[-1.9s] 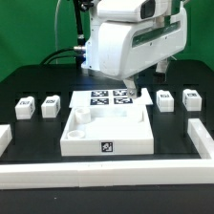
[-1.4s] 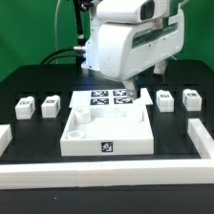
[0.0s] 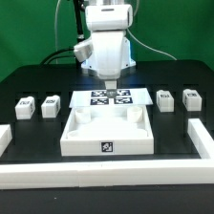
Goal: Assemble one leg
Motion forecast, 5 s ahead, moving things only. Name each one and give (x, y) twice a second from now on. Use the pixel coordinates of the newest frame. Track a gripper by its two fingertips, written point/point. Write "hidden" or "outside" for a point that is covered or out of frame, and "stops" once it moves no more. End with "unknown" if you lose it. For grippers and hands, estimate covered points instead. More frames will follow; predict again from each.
white square tabletop: (108, 131) (108, 131) (108, 131) (108, 131) (109, 134) (114, 135) (121, 136) (143, 140) (152, 142) (155, 142) (155, 142)
gripper: (112, 96)/(113, 88) (113, 108)/(109, 100) (112, 114)/(109, 104) (112, 120)/(109, 109) (111, 116)/(110, 112) (110, 114)/(110, 113) (116, 115)/(116, 114) (137, 120)/(137, 119) (146, 123)/(146, 122) (149, 127)/(146, 118) (150, 129)/(145, 117)

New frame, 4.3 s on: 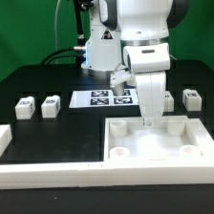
gripper: (149, 125)/(147, 120) (149, 129)/(145, 117) (155, 117)/(151, 107) (158, 104)/(156, 96) (146, 106)/(160, 97) (147, 101)/(175, 96) (175, 95)/(204, 90) (188, 92)/outside (177, 94)/(204, 90) (179, 96)/(207, 93) (182, 98)/(210, 98)

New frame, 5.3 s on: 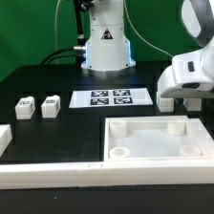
white table leg with tags: (192, 100) (192, 100) (193, 100) (188, 88) (181, 78) (175, 75) (175, 77) (175, 74) (164, 78) (150, 93) (169, 97)
gripper: (182, 102)/(209, 101) (185, 103)/(208, 103) (189, 104)/(201, 104) (186, 100)/(199, 99) (171, 72)/(185, 71) (170, 77)/(184, 76) (179, 72)/(194, 69) (178, 63)/(194, 61) (158, 67)/(175, 65) (144, 80)/(161, 79) (164, 87)/(181, 85)

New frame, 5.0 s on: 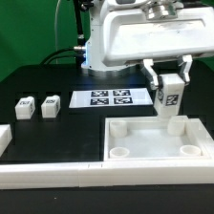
white table leg with tags: (169, 97) (176, 100) (183, 103) (193, 106) (203, 110) (203, 114) (204, 118) (204, 120) (201, 121) (196, 125) (191, 130)
gripper: (164, 87)/(181, 85) (176, 88)/(193, 85) (173, 93)/(190, 90) (186, 98)/(204, 95) (194, 99)/(211, 96) (194, 100)/(211, 97) (201, 106)/outside (199, 110)/outside (197, 111)/outside (188, 115)/(206, 112) (186, 119)/(203, 116)

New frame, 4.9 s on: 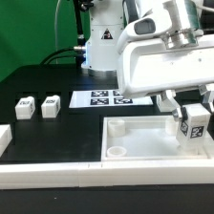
white square tabletop: (153, 141) (147, 142) (147, 142) (147, 142) (147, 142) (147, 142) (147, 142) (147, 142) (147, 142) (148, 142) (150, 142)
white table leg with tags: (193, 129) (186, 130) (186, 130) (186, 130) (185, 129) (185, 129) (185, 129) (185, 129) (185, 129) (182, 130) (185, 130)
gripper: (186, 119)/(203, 116) (179, 120)/(197, 118) (169, 124)/(206, 118) (176, 118)/outside (186, 112)/outside (186, 114)/outside (186, 114)/outside (169, 122)/(207, 110) (168, 126)/(199, 116) (175, 124)/(192, 118) (175, 123)/(194, 120)

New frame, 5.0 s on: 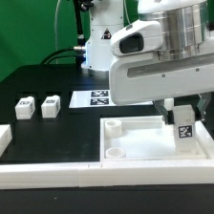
white square tabletop: (150, 142) (155, 142) stops
white table leg with tags: (185, 130) (189, 131) (190, 131) (192, 131) (192, 131) (192, 131) (192, 131) (190, 131) (190, 131) stops
gripper: (175, 123)/(194, 120) (179, 122)/(197, 124) (183, 120)/(193, 126) (185, 119)/(196, 127) (177, 119)/outside (172, 124)/outside (172, 128)/(211, 120) (182, 126)/(201, 123) (181, 126)/(201, 125) (180, 124)/(198, 128) (184, 121)/(193, 129)

